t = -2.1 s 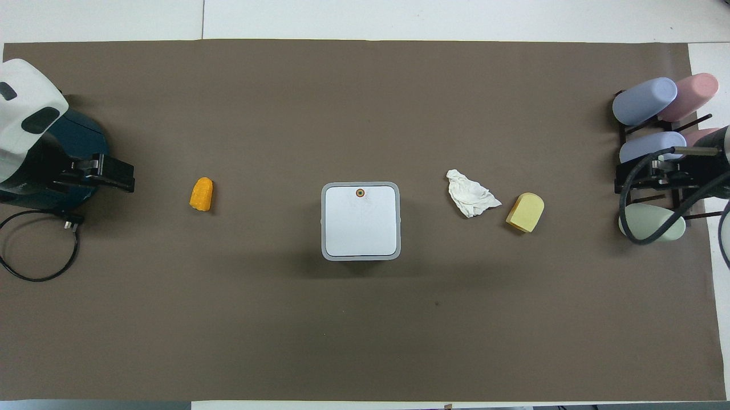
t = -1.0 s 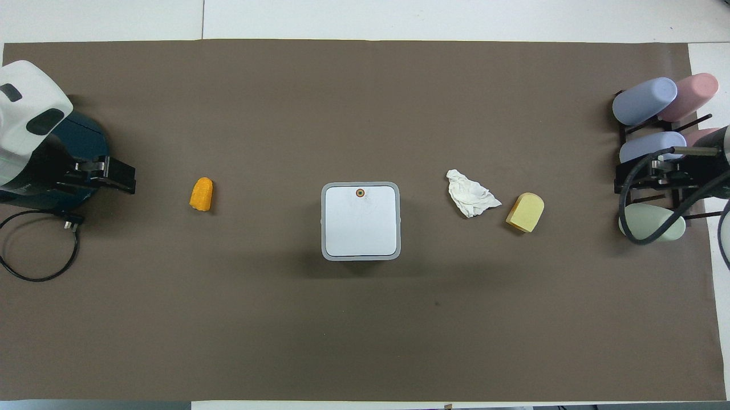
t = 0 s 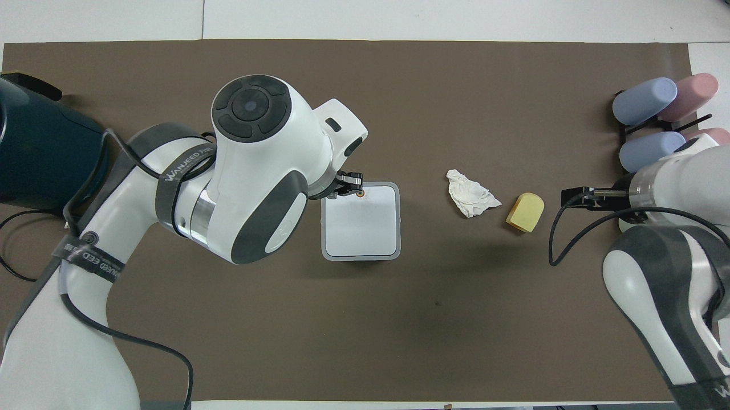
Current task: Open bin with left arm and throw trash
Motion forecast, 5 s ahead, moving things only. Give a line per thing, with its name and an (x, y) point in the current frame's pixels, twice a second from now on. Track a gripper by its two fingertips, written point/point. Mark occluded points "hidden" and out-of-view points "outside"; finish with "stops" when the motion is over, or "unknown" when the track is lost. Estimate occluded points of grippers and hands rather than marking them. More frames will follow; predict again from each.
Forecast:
white bin lid: (360, 221) (360, 221) (360, 221) (360, 221) (360, 221) (360, 221) (360, 221) (360, 221) (360, 221) (360, 221) (360, 249)
pale yellow fruit wedge: (526, 212) (526, 212) (520, 211) (523, 208) (546, 200) (542, 201) (524, 204) (518, 204) (517, 204) (516, 205) (510, 205)
robot's left gripper: (330, 190)/(330, 190) (350, 186)/(350, 186) (357, 186)/(356, 186) (356, 187)/(356, 186) (357, 187)/(356, 187) (357, 187)/(356, 187) (357, 187)/(356, 187) (357, 188)/(356, 188) (353, 191)/(353, 191) (344, 195)/(344, 195) (291, 200)/(290, 200)
robot's right gripper: (618, 205)/(568, 201) (573, 199)/(532, 196) (540, 206)/(506, 203) (524, 205)/(519, 205) (547, 193)/(544, 193) (545, 194)/(541, 194) (519, 197)/(516, 197) (518, 197)/(514, 197) stops

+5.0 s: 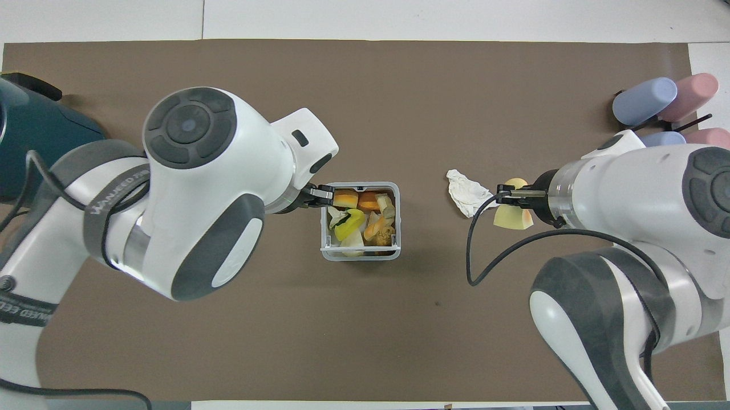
crumpled white tissue: (471, 195) hidden hidden (471, 195) (471, 195) (471, 195) (471, 195) hidden (471, 195) (470, 195) (454, 195)
pale yellow fruit wedge: (513, 205) (434, 199) (375, 210) (363, 220) stops
robot's left gripper: (294, 200)/(293, 200) (194, 208)/(194, 208) (118, 209)/(100, 206) (118, 211)/(61, 202) (112, 209)/(53, 202) (103, 204)/(42, 201) (100, 203)/(37, 202) (134, 184)/(79, 183) (185, 173)/(145, 164) (207, 187)/(170, 178) (209, 192)/(176, 183)
robot's right gripper: (513, 198)/(510, 198) (441, 192)/(438, 191) (374, 203)/(371, 203) (372, 211)/(357, 208) (391, 218)/(345, 209) (387, 221)/(341, 212) (387, 221)/(341, 212) (427, 198)/(381, 196) (490, 185)/(448, 187) (479, 194)/(445, 199) (466, 192)/(458, 193)

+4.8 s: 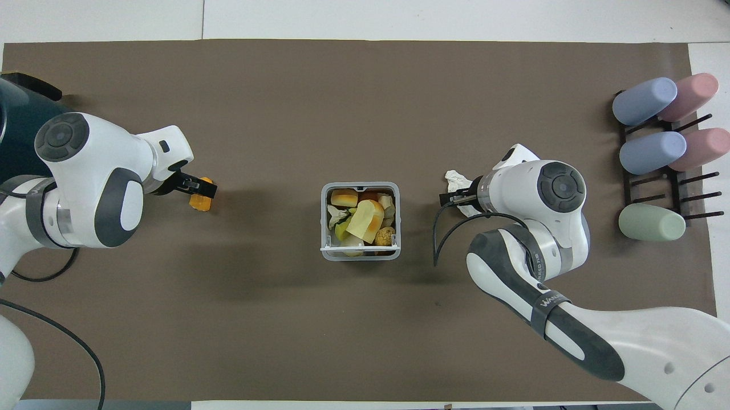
orange corn piece: (202, 194) (198, 192) (188, 181) (197, 173) (213, 175) (277, 177) (329, 191) (352, 204) stops
crumpled white tissue: (468, 195) (436, 195) (400, 201) (372, 208) (358, 213) (353, 220) stops
robot's left gripper: (209, 189)/(173, 180) (203, 191)/(187, 187) (195, 182)/(181, 178) (198, 166)/(182, 163) (229, 170)/(212, 169) (271, 170)/(254, 171) (358, 193)/(340, 194) (365, 200)/(332, 201) (359, 191)/(312, 194) (215, 156)/(163, 161) (132, 180)/(76, 178)
robot's right gripper: (472, 192)/(451, 196) (452, 193)/(449, 193) (384, 211)/(381, 210) (367, 218)/(362, 218) (375, 228)/(336, 221) (448, 188)/(400, 177) (514, 176)/(462, 171) (526, 170)/(472, 168) (591, 160)/(532, 158) (651, 190)/(588, 186) (657, 193)/(595, 188)

